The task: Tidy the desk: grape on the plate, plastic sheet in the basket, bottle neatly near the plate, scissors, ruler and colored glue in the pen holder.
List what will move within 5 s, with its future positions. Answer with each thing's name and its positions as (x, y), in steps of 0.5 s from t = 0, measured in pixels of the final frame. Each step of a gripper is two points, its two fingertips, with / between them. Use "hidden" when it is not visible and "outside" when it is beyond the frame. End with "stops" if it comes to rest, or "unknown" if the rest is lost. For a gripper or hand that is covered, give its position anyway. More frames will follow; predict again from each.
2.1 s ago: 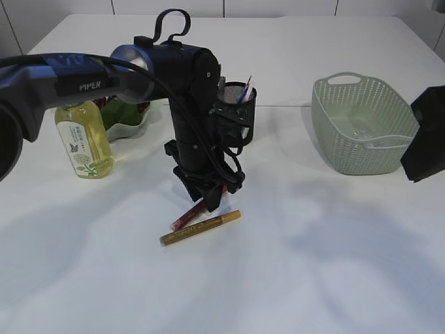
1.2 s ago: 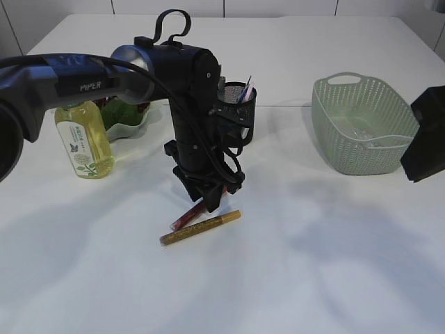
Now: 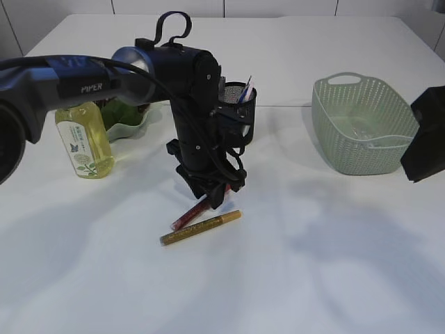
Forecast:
red glitter glue pen: (200, 208) (199, 208) (198, 209) (197, 209) (196, 202) (193, 185) (183, 168) (206, 100) (223, 60) (237, 35) (237, 34)
robot's left gripper: (206, 195)/(219, 203) (206, 200)/(217, 207) (204, 201)/(211, 206) (205, 203)/(208, 205) (207, 196)/(210, 198) (206, 173)/(209, 175) (191, 161)/(194, 163) (211, 111)/(215, 112) (226, 43)/(229, 44) (243, 34)/(247, 34) (241, 32)/(245, 32)
robot's right gripper: (411, 171)/outside (411, 171)/outside (411, 171)/outside (411, 171)/outside (411, 171)/outside (411, 171)/outside (411, 171)/outside (411, 171)/outside (422, 168)/outside (419, 161)/outside (415, 154)/outside

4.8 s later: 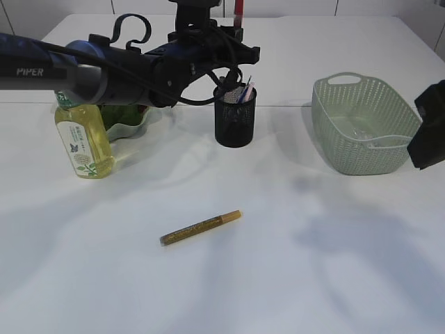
red glitter glue pen: (236, 35) (237, 34) (239, 49) (239, 66) (237, 86) (231, 107) stops
robot's left gripper: (242, 33)/(246, 34) (242, 32)/(246, 33) (245, 46)/(249, 47) (244, 46)/(249, 47) (242, 44)/(252, 46) (238, 67)/(249, 70) (189, 127)/(202, 133) (190, 174)/(199, 184) (196, 207)/(204, 217) (202, 210)/(210, 220) (203, 220)/(210, 231)
robot's right gripper: (418, 158)/outside (413, 151)/outside (412, 150)/outside (412, 149)/outside (411, 149)/outside (410, 147)/outside (402, 149)/(441, 146) (394, 152)/(434, 150) stops

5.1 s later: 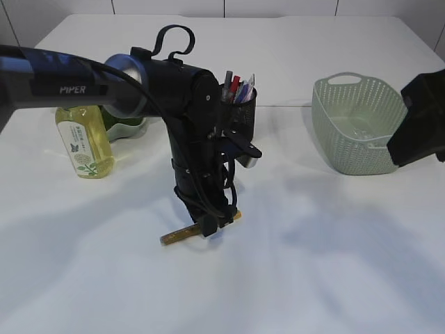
gold glitter glue pen: (201, 228) (201, 228) (200, 226) (201, 214) (204, 186) (209, 137) (221, 67) (229, 41) (228, 49) (227, 53) (229, 68)
robot's left gripper: (203, 220)/(211, 231) (202, 224)/(210, 235) (202, 226)/(205, 229) (205, 221)/(208, 223) (212, 178)/(216, 180) (212, 140)/(215, 142) (219, 51)/(223, 52) (242, 43)/(246, 43) (230, 48)/(234, 48) (234, 52)/(239, 52) (235, 52)/(240, 53)
robot's right gripper: (396, 155)/(435, 152) (397, 155)/(436, 152) (398, 155)/(437, 151) (398, 154)/(437, 151) (396, 151)/(435, 148) (389, 141)/(428, 138) (386, 125)/(424, 122) (381, 130)/(418, 126) (380, 130)/(418, 126) (378, 127)/(415, 123) (376, 122)/(413, 118)

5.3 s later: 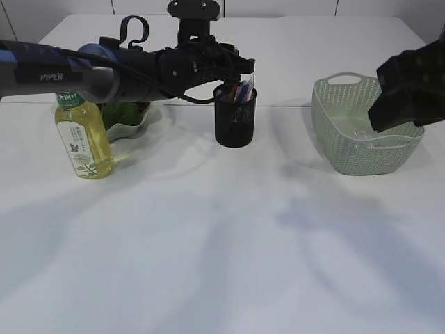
gold glitter glue pen: (229, 83) (224, 109) stops
robot's left gripper: (232, 55)/(243, 56) (231, 57)/(250, 59) (196, 54)/(215, 63) (84, 39)/(107, 48) outside outside outside stops
robot's right gripper: (375, 122)/(413, 118) (375, 122)/(413, 118) (389, 144)/(428, 139) (411, 157)/outside (417, 157)/outside (432, 138)/outside outside outside stops

